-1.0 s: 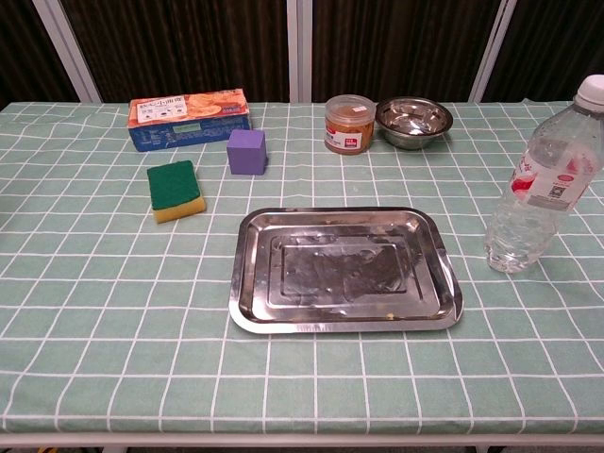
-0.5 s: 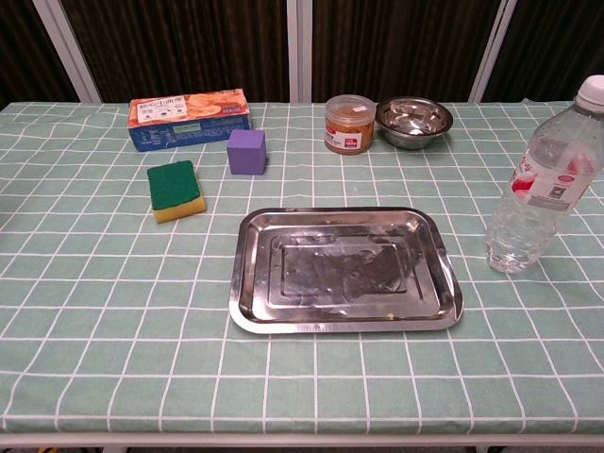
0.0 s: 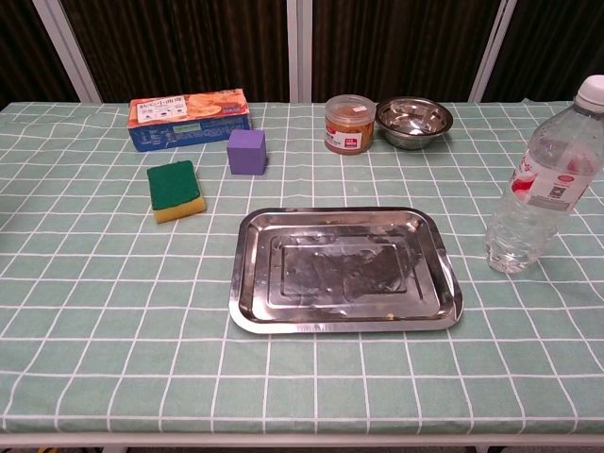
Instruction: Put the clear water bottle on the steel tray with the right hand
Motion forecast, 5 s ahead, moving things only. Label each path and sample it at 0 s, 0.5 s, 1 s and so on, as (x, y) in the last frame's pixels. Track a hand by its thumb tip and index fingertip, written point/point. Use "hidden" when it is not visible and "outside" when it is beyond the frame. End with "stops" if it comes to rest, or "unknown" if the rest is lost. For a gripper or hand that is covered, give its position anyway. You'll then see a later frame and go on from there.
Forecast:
clear water bottle: (545, 183) (538, 179) (533, 178) (523, 116) (527, 107) (507, 92) (431, 95) (520, 71) (457, 92) (379, 161) (382, 190)
right robot hand: outside (512, 221)/(511, 126) (491, 202)/(486, 173) (475, 130)/(470, 117) (479, 123)/(481, 109) (459, 103)/(462, 92) (383, 109)/(389, 94) (471, 77)/(476, 64) (408, 105)/(413, 90) (335, 181)/(338, 163) (352, 219)/(330, 168)

